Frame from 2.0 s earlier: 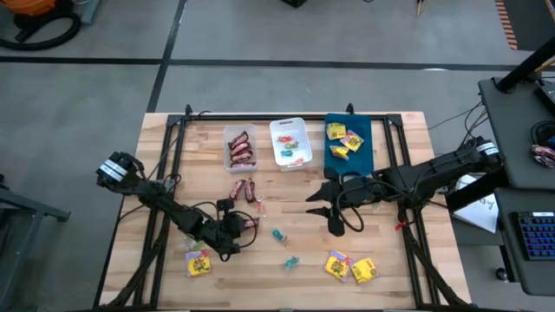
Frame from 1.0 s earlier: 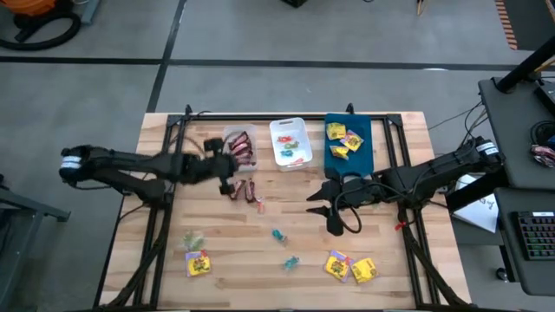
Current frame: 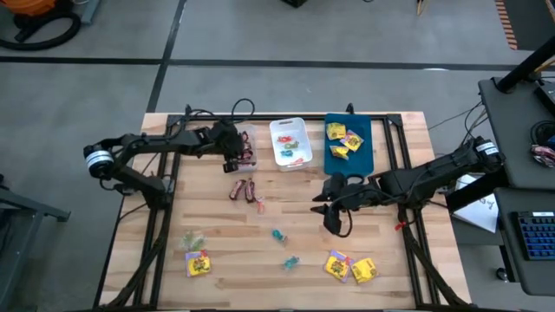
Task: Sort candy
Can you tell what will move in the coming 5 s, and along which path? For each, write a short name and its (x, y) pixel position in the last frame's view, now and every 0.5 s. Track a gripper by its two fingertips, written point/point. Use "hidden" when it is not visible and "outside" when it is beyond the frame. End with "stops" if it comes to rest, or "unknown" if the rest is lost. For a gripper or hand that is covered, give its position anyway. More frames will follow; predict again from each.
robot's left gripper: (239, 146)/(239, 150) (238, 140)/(240, 149) (237, 124)/(242, 132) (238, 123)/(243, 131) (239, 125)/(244, 133) (239, 125)/(244, 133) (239, 125)/(244, 133) (239, 125)/(244, 133) (244, 131)/(248, 139) (254, 160)/(256, 169) (257, 198)/(256, 208)
robot's right gripper: (311, 209)/(313, 201) (324, 207)/(328, 202) (360, 197)/(367, 194) (354, 198)/(361, 195) (352, 197)/(353, 196) (347, 195)/(356, 190) (356, 196)/(369, 191) (352, 197)/(359, 194) (348, 197)/(348, 197) (334, 199)/(335, 198) (318, 174)/(319, 174)

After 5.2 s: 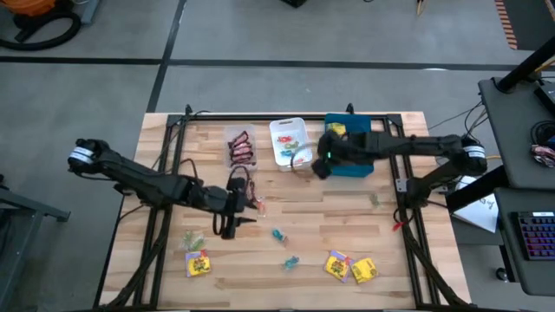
teal wrapped hard candy: (278, 235) (278, 235) (278, 235) (278, 235) (278, 235) (278, 235) (279, 235) (279, 231) (280, 206) (278, 156) (283, 144)
robot's left gripper: (258, 209)/(256, 219) (261, 222)/(260, 232) (265, 223)/(264, 233) (265, 223)/(264, 233) (269, 228)/(267, 240) (279, 231)/(275, 246) (280, 225)/(278, 238) (279, 229)/(278, 234) (279, 216)/(279, 217) (278, 156)/(278, 156) (283, 141)/(283, 141)
robot's right gripper: (325, 153)/(325, 153) (356, 128)/(356, 128) (356, 129)/(358, 128) (350, 130)/(359, 127) (333, 146)/(341, 141) (325, 176)/(332, 168) (326, 195)/(332, 186) (327, 200)/(333, 191) (329, 202)/(336, 193) (326, 209)/(332, 200) (323, 210)/(329, 202)

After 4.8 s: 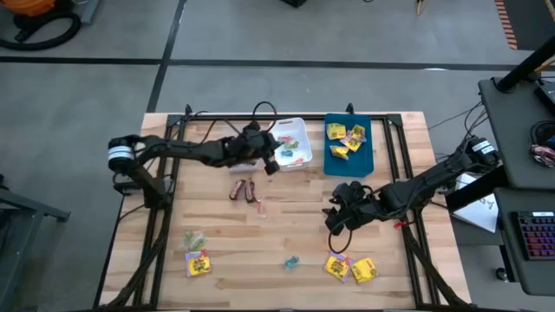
yellow and purple candy packet: (338, 266) (338, 266) (338, 266) (338, 266) (338, 266) (338, 266) (338, 266) (338, 265) (333, 261) (326, 252) (322, 242)
robot's left gripper: (280, 144)/(280, 144) (284, 138)/(284, 138) (284, 136)/(286, 139) (286, 144)/(289, 150) (271, 173)/(272, 180) (257, 185)/(258, 191) (258, 192)/(258, 198) stops
robot's right gripper: (323, 210)/(329, 202) (323, 210)/(329, 202) (323, 210)/(329, 202) (327, 229)/(332, 221) (366, 255)/(374, 248) (372, 261)/(378, 252) (354, 277)/(354, 264) (344, 275)/(343, 263) (339, 265)/(339, 265) (327, 252)/(327, 252) (322, 236)/(322, 236)

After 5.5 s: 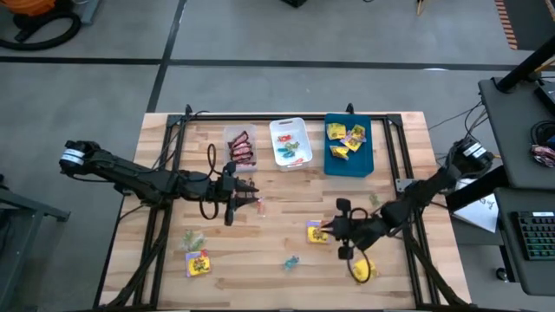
yellow and purple candy packet: (319, 232) (319, 232) (318, 232) (318, 229) (315, 216) (312, 202) (329, 148) (342, 138) (349, 148) (351, 151) (352, 153)
robot's left gripper: (258, 192)/(259, 198) (259, 192)/(260, 198) (260, 192)/(260, 198) (260, 191)/(260, 197) (260, 188)/(261, 194) (261, 178)/(262, 184) (250, 148)/(252, 153) (238, 127)/(240, 131) (237, 114)/(240, 119) (237, 115)/(240, 120) (240, 129)/(242, 133)
robot's right gripper: (321, 231)/(321, 229) (322, 233)/(323, 217) (317, 239)/(320, 220) (318, 239)/(320, 224) (319, 232)/(319, 231) (314, 203)/(314, 203) (320, 134)/(320, 134) (347, 144)/(347, 144) (363, 150)/(363, 150) (360, 145)/(363, 144) (352, 144)/(361, 139)

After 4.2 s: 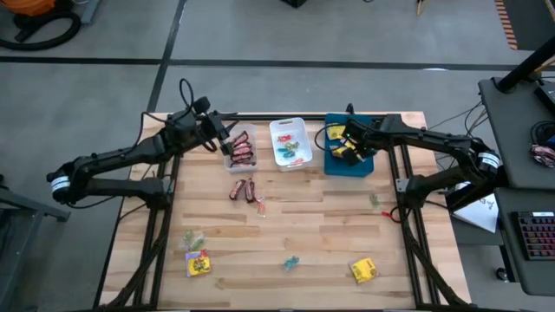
red wrapped hard candy: (261, 206) (261, 206) (261, 206) (261, 206) hidden hidden hidden hidden (272, 189) (280, 146) (285, 139)
robot's left gripper: (238, 114)/(240, 118) (237, 118)/(239, 122) (246, 151)/(247, 155) (245, 183)/(246, 186) (246, 203)/(249, 205) (258, 204)/(263, 208) (258, 202)/(266, 208) (262, 207)/(262, 208) (272, 192)/(272, 192) (279, 149)/(279, 150) (284, 139)/(284, 139)
robot's right gripper: (363, 149)/(363, 149) (357, 146)/(364, 142) (347, 142)/(355, 137) (334, 152)/(342, 146) (331, 165)/(337, 158) stops

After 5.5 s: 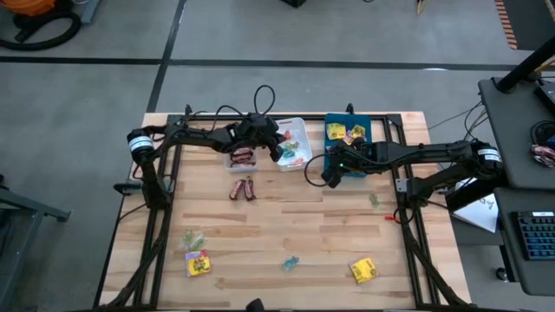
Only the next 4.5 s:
green wrapped hard candy: (375, 201) (375, 201) (375, 201) (375, 201) (375, 201) (375, 201) hidden hidden hidden (304, 191)
robot's left gripper: (285, 138)/(285, 138) (284, 136)/(287, 139) (283, 136)/(286, 141) (276, 149)/(277, 156) (258, 174)/(259, 180) (254, 182)/(254, 189) (254, 183)/(255, 190) stops
robot's right gripper: (329, 164)/(335, 157) (329, 164)/(335, 158) (328, 166)/(335, 159) (326, 189)/(332, 183) (356, 207)/(364, 201) (367, 206)/(374, 199) (370, 207)/(377, 200) (371, 205)/(371, 205) (366, 205)/(366, 205) (313, 203)/(313, 203)

